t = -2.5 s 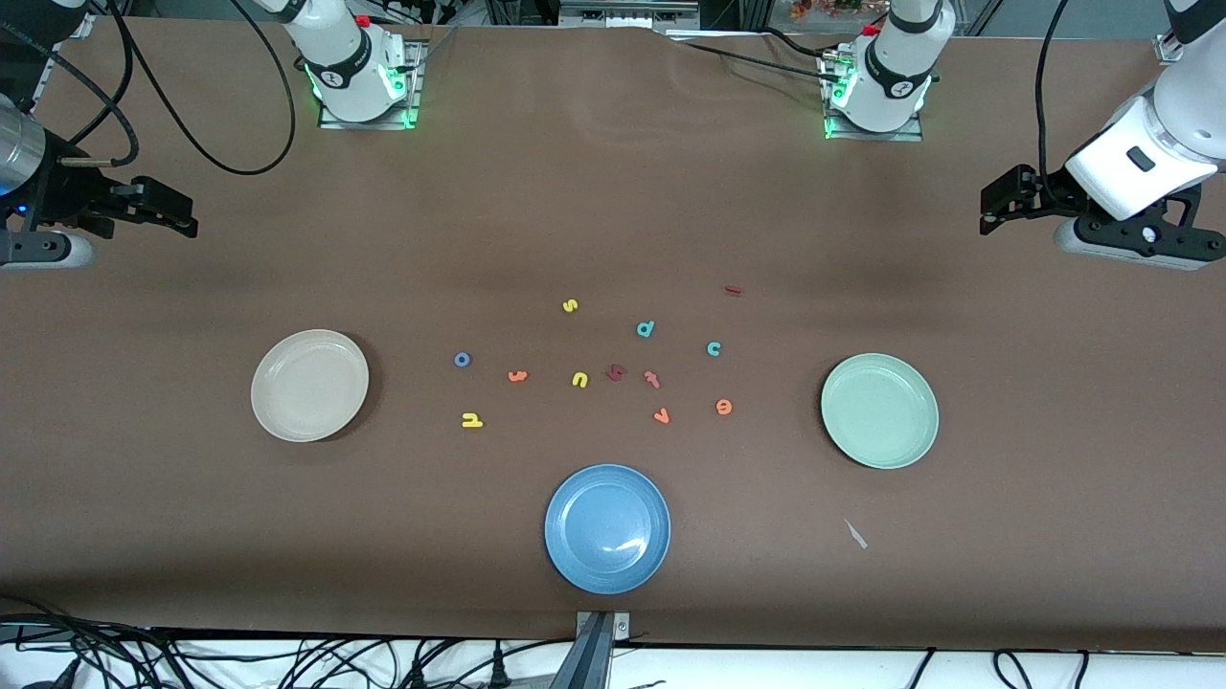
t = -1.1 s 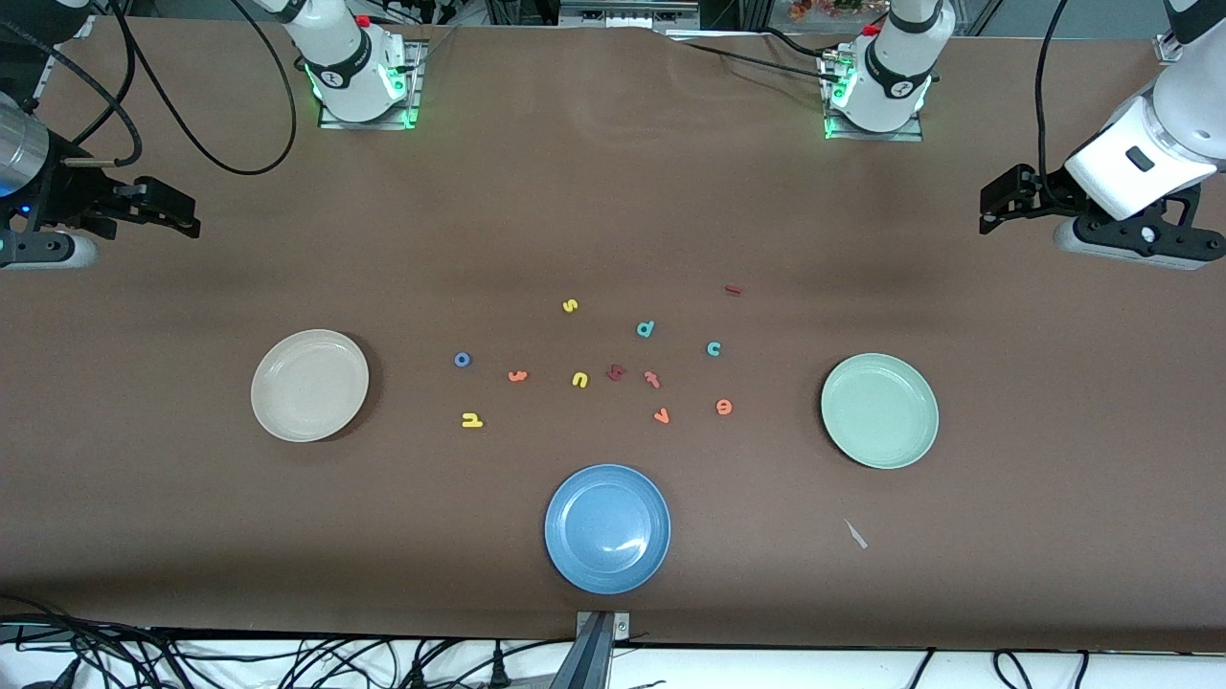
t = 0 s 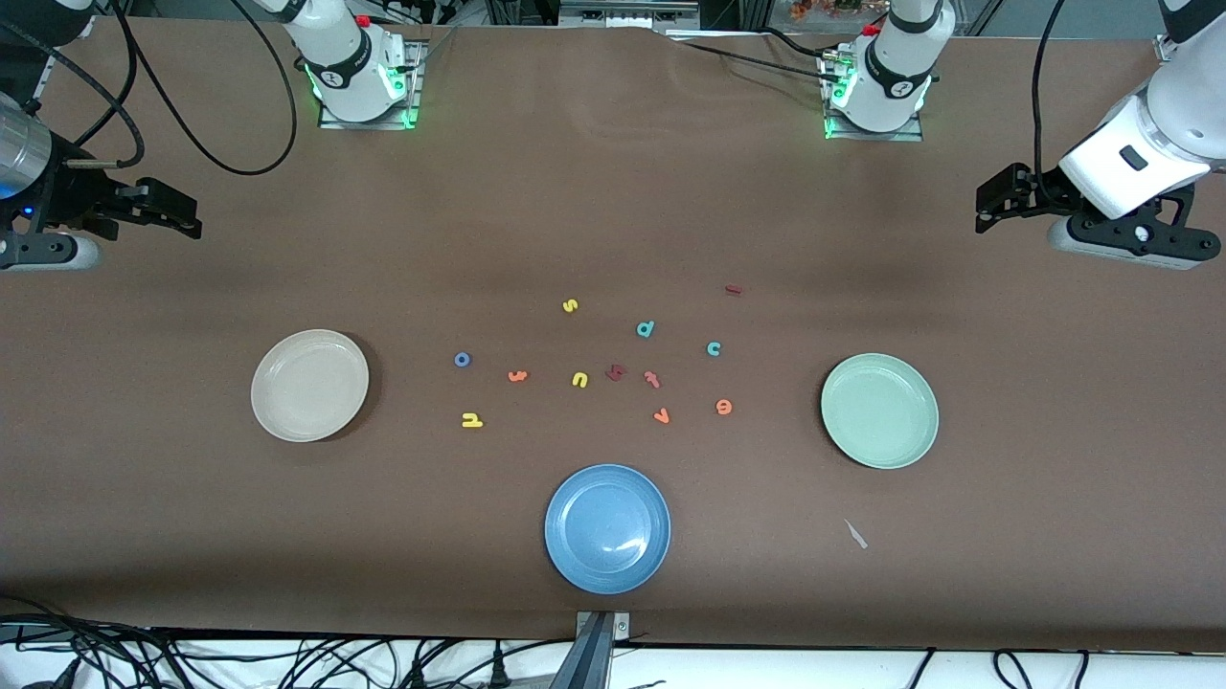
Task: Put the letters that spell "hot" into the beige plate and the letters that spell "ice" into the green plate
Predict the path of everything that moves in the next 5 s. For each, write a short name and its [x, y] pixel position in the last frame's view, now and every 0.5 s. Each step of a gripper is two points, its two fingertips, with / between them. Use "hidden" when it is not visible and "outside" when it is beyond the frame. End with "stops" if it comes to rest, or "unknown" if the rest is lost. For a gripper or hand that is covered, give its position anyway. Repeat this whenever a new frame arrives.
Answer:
robot's left gripper: [980, 225]/[1057, 238] [978, 225]/[1054, 238] [978, 225]/[1054, 238] [977, 226]/[1053, 239] [977, 226]/[1053, 239] [977, 226]/[1053, 239] [977, 226]/[1053, 239] [976, 226]/[1052, 239] [957, 228]/[1031, 243] [923, 226]/[995, 245] [882, 221]/[946, 247]

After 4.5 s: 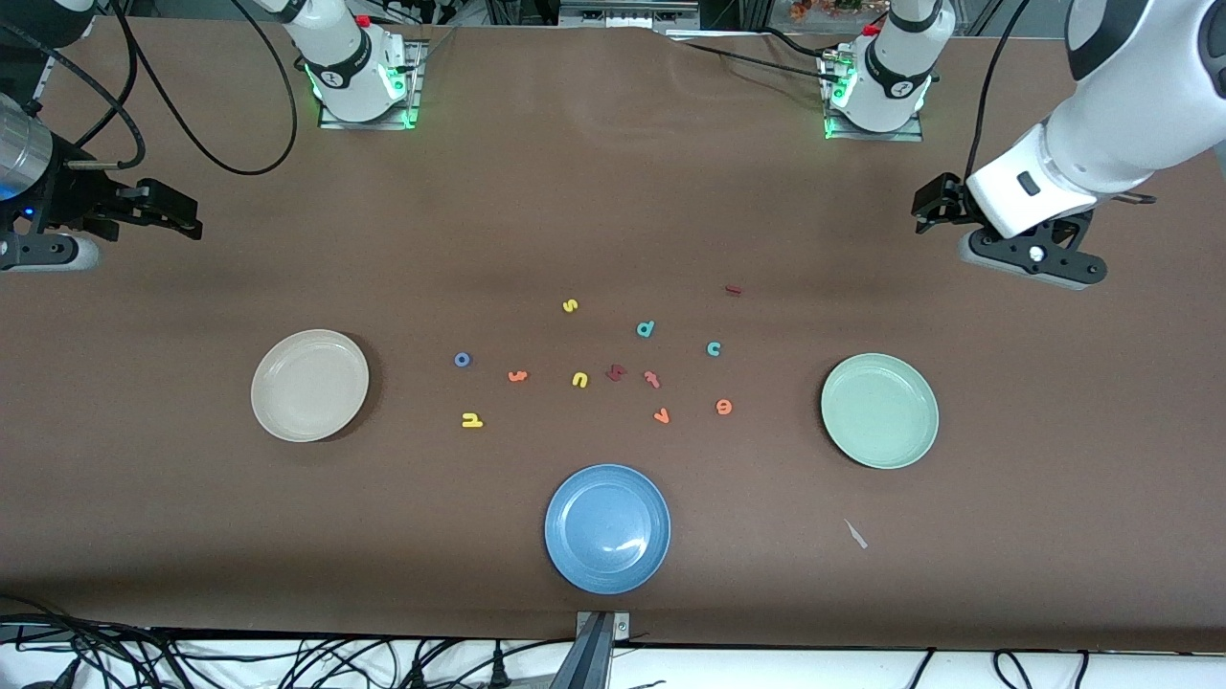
robot's left gripper: [922, 226]/[993, 245] [878, 220]/[942, 246] [827, 225]/[877, 262] [793, 246]/[828, 290] [755, 247]/[768, 298] [758, 262]/[760, 308] [746, 273]/[743, 311] [746, 279]/[742, 309] [742, 281]/[738, 306] [737, 282]/[734, 301] [736, 289]/[736, 293]
robot's right gripper: [120, 234]/[196, 233] [134, 246]/[208, 244] [214, 286]/[281, 283] [320, 314]/[380, 318] [386, 340]/[441, 346] [432, 360]/[482, 366] [438, 361]/[483, 367] [443, 363]/[480, 368] [449, 364]/[474, 368] stops

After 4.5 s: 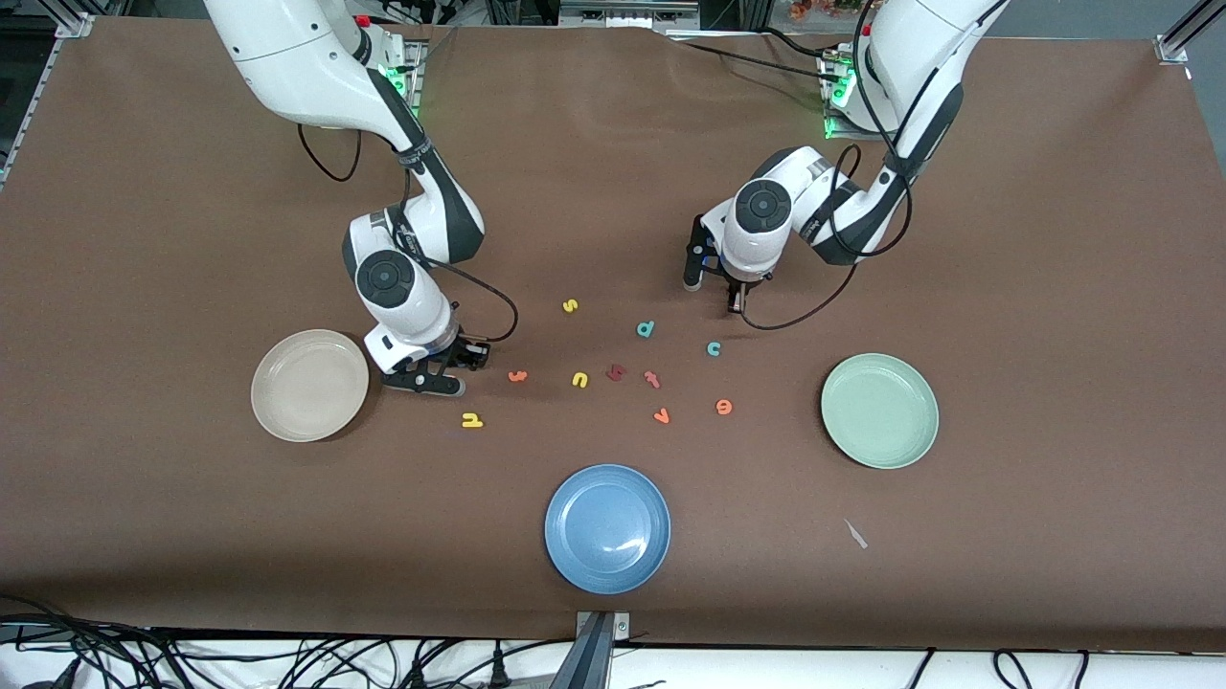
robot's left gripper: [738, 282]/[735, 301] [736, 288]/[735, 295] [737, 292]/[737, 295] [776, 297]/[776, 301] [840, 336]/[841, 340] [878, 376]/[879, 380] [878, 385]/[879, 389] [876, 367]/[878, 403] [862, 339]/[875, 391] [787, 322]/[821, 365] [707, 306]/[752, 333]
robot's right gripper: [449, 363]/[473, 366] [450, 363]/[469, 366] [452, 364]/[466, 366] [452, 361]/[466, 363] [379, 383]/[395, 383] [297, 392]/[321, 389] [355, 380]/[405, 382] [424, 362]/[471, 379] [490, 361]/[523, 396] [499, 367]/[526, 406] [508, 364]/[531, 401]

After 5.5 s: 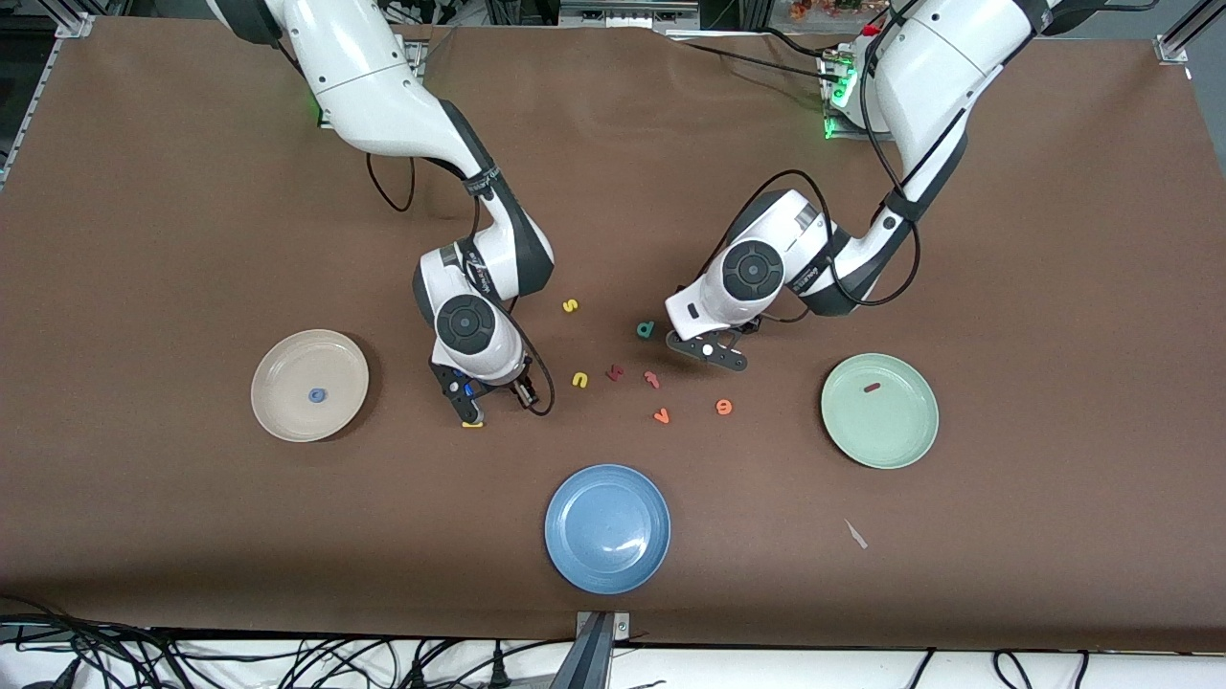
robot's left gripper: [692, 311]/[727, 324] [703, 329]/[731, 339] [705, 335]/[731, 344] [705, 337]/[730, 345] [703, 340]/[725, 348] [711, 346]/[728, 352] [710, 346]/[720, 350] [727, 356]/[739, 359] [786, 381]/[798, 386] [847, 395]/[856, 403] [842, 394]/[850, 402]
robot's right gripper: [510, 365]/[528, 395] [518, 378]/[524, 388] [517, 379]/[523, 386] [463, 378]/[472, 382] [375, 385]/[386, 386] [322, 386]/[332, 386] [320, 384]/[356, 384] [359, 376]/[406, 392] [412, 375]/[453, 405] [431, 379]/[466, 414] [428, 380]/[461, 418]

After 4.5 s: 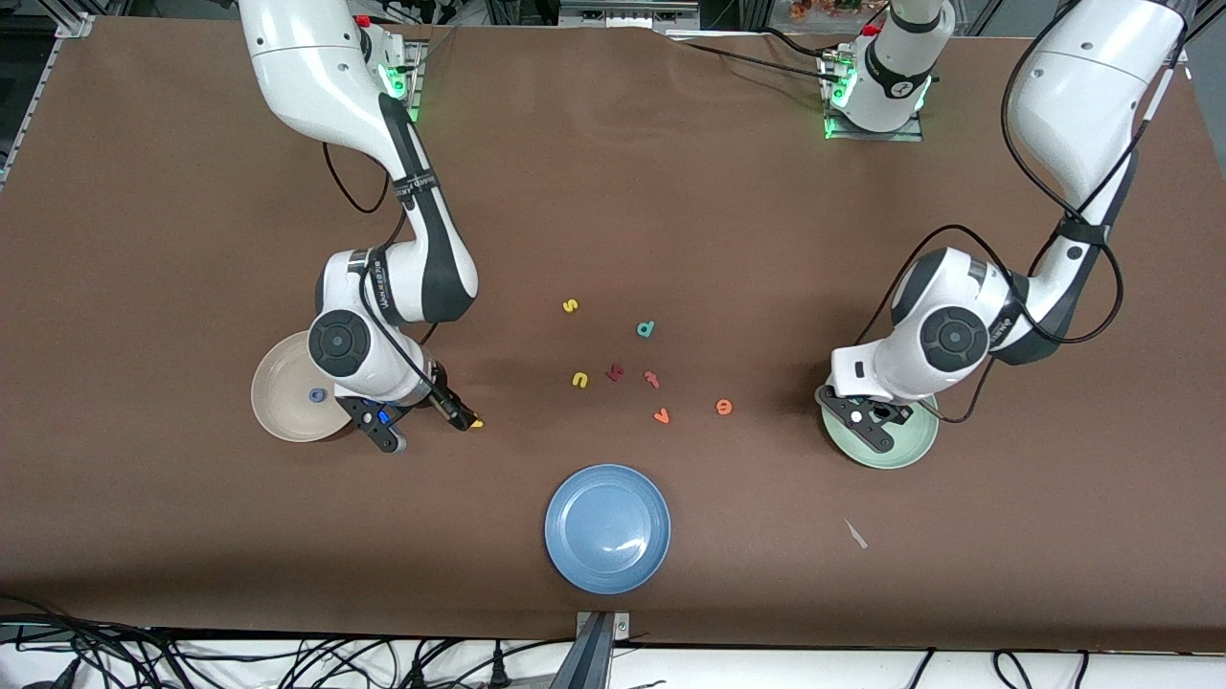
robot's left gripper: [849, 395]/[858, 403] [841, 393]/[850, 401] [834, 384]/[862, 410] [817, 366]/[858, 400] [749, 361]/[795, 384] [719, 371]/[755, 384] [709, 388]/[744, 399] [710, 397]/[743, 408] [713, 400]/[739, 410] [710, 400]/[730, 407] [715, 406]/[728, 411]
robot's right gripper: [431, 379]/[466, 414] [427, 380]/[460, 418] [427, 380]/[456, 422] [441, 384]/[457, 432] [449, 387]/[461, 435] [452, 392]/[463, 439] [459, 393]/[470, 440] [462, 394]/[474, 441] [464, 397]/[475, 438] [473, 413]/[477, 425] [473, 413]/[478, 425]

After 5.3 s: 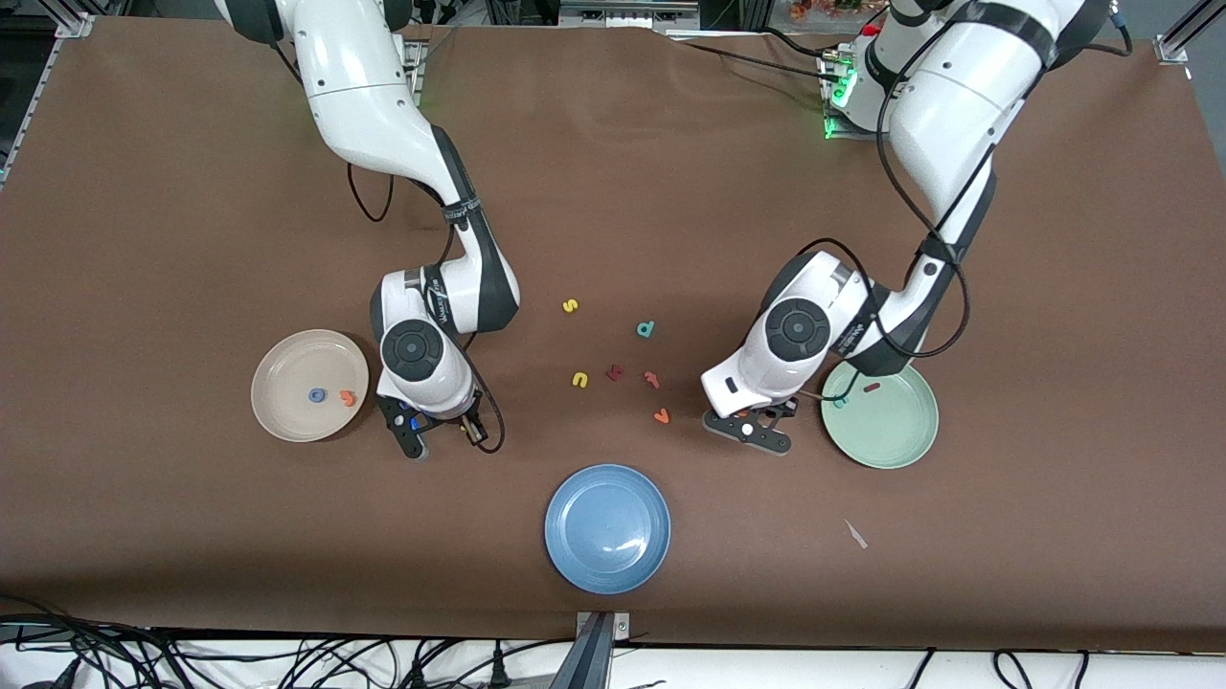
robot's left gripper: [737, 404]/[751, 409] [818, 412]/[831, 421] [881, 414]/[892, 425] [889, 417]/[900, 428] [880, 410]/[903, 435] [872, 389]/[911, 429] [881, 344]/[927, 385] [888, 307]/[943, 345] [942, 279]/[1010, 310] [993, 287]/[1070, 304] [1007, 247]/[1087, 254]
robot's right gripper: [467, 414]/[473, 425] [436, 398]/[447, 406] [383, 380]/[396, 385] [358, 373]/[372, 376] [340, 372]/[354, 374] [315, 377]/[336, 377] [323, 385]/[375, 387] [340, 381]/[393, 384] [353, 381]/[405, 381] [280, 385]/[337, 382] [225, 330]/[288, 327]

